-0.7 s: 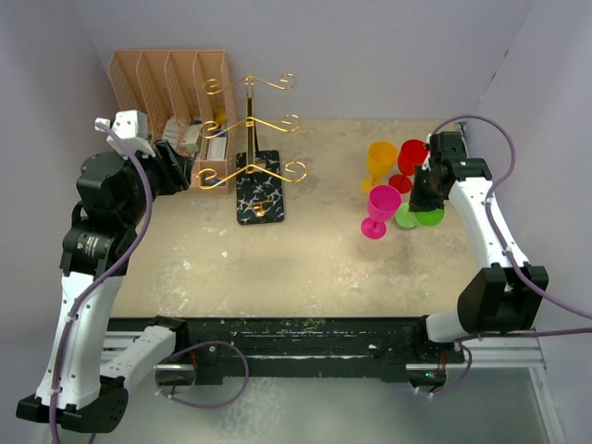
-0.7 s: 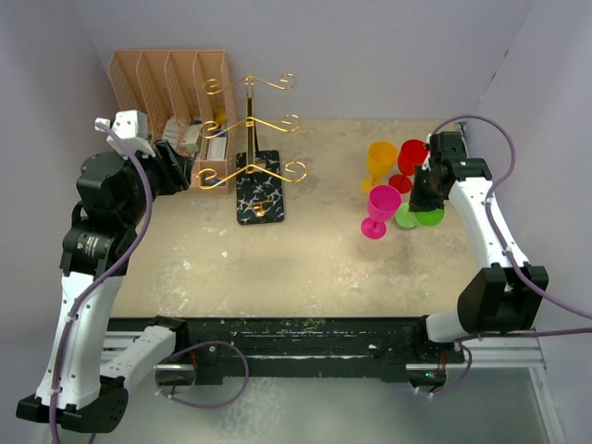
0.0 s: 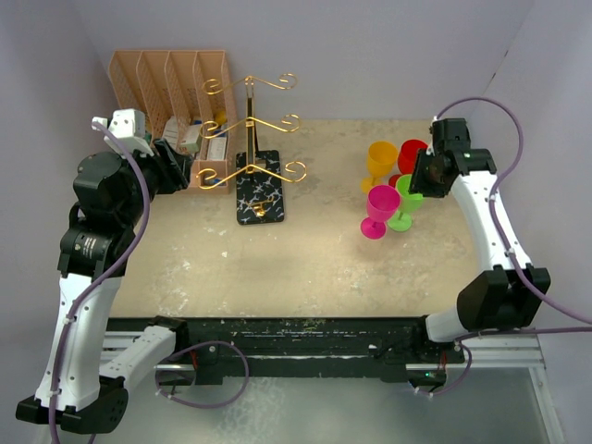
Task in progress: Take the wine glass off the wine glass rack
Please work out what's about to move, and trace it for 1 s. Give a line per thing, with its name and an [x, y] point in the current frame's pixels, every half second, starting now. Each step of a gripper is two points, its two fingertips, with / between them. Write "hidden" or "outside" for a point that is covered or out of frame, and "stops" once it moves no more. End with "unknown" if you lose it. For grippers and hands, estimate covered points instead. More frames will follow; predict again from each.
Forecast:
robot's left gripper: [171, 157]/[191, 156] [163, 168]/[194, 167] [150, 185]/[185, 179]
robot's right gripper: [412, 192]/[424, 194] [408, 161]/[441, 167] [402, 169]/[436, 174]

